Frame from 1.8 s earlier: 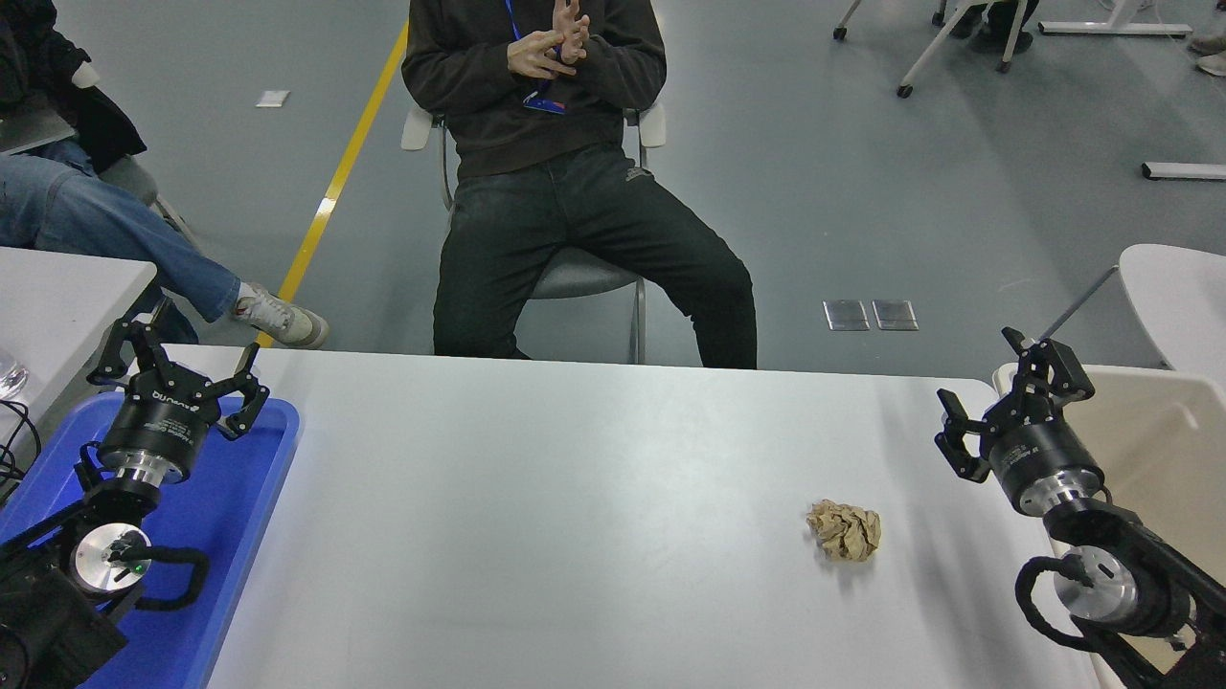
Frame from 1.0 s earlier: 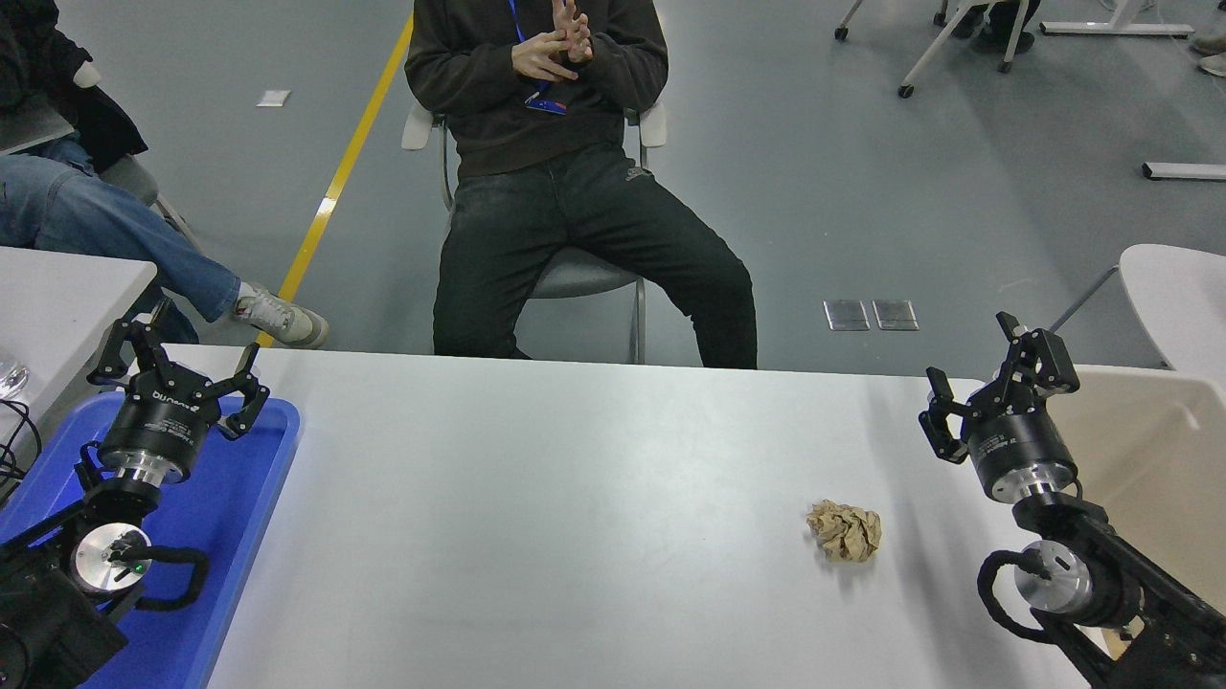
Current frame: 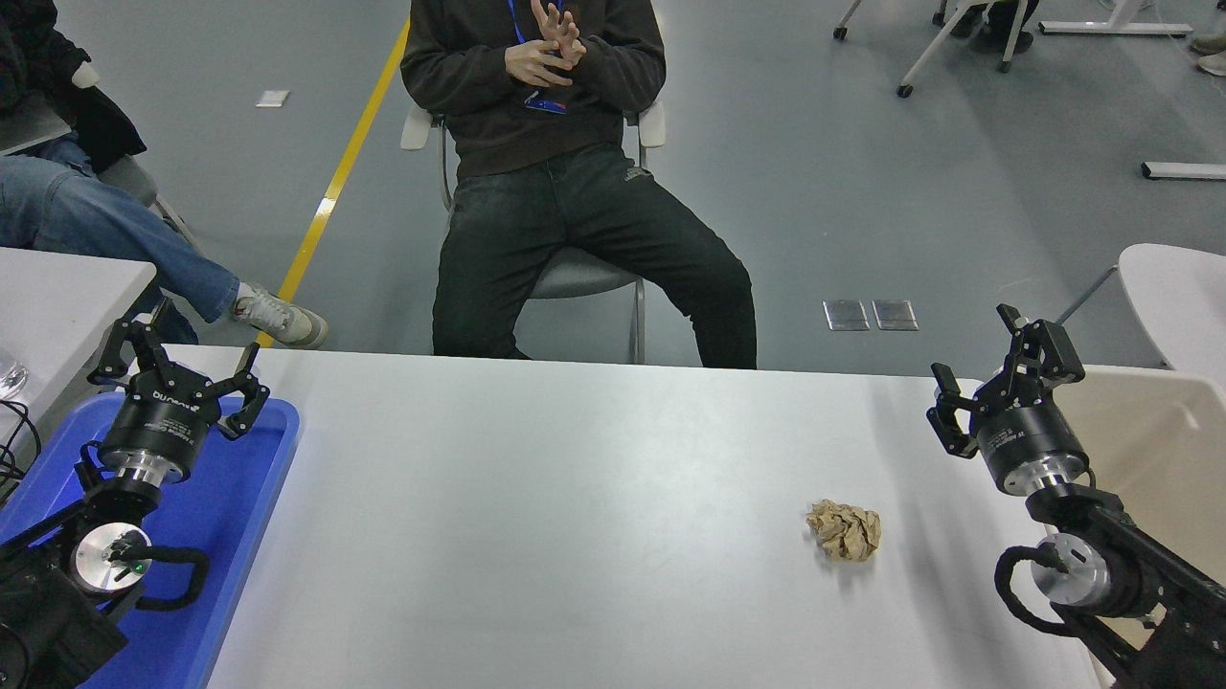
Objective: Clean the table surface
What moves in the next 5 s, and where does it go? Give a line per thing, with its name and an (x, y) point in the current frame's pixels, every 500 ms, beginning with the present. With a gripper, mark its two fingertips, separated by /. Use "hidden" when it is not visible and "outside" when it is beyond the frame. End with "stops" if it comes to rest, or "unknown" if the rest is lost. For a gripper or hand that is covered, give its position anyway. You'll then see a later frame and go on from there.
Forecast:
crumpled brown paper ball: (845, 530) (845, 530) (845, 530) (845, 530) (845, 530) (845, 530) (845, 530) (844, 530) (837, 529) (822, 520) (809, 504)
robot's right gripper: (1008, 299)/(945, 352) (951, 302)/(911, 365) (911, 337)/(901, 406) (869, 351)/(890, 416) (851, 411)/(900, 465) (804, 467)/(868, 505) (807, 489)/(875, 514) (805, 509)/(871, 531) (796, 517)/(855, 536) (816, 527)/(816, 527) (806, 516)/(806, 516)

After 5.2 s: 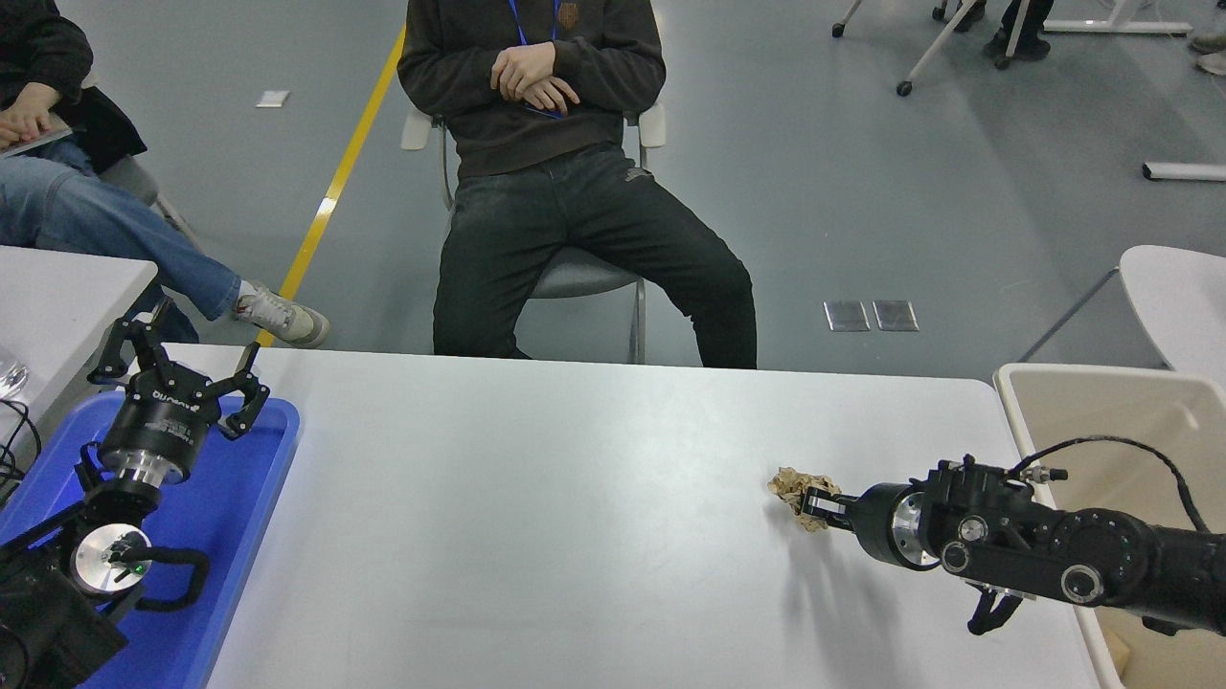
crumpled brown paper ball: (805, 498) (846, 459) (906, 412) (978, 361) (1077, 338) (1174, 380) (1210, 443) (1213, 477) (1086, 557) hidden hidden
robot's right gripper: (804, 505)/(804, 505) (839, 472)/(839, 472) (905, 424)/(905, 424) (968, 366)/(968, 366) (1090, 338)/(1090, 338) (1181, 391)/(1181, 391) (1218, 458)/(1218, 458) (1218, 461)/(1222, 496) outside outside outside

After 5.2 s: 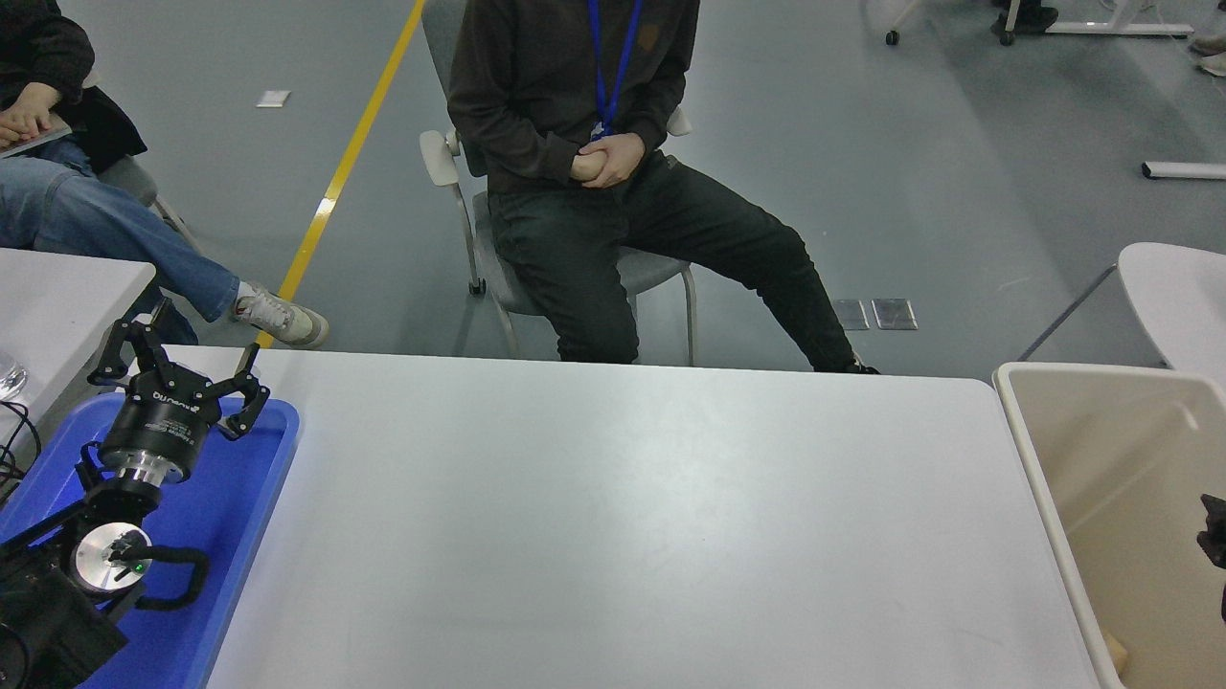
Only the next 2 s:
robot's right gripper: outside/(1208, 471) (1197, 309)/(1107, 356) (1106, 302)/(1013, 337) (1021, 321)/(938, 355) (1002, 326)/(924, 360)

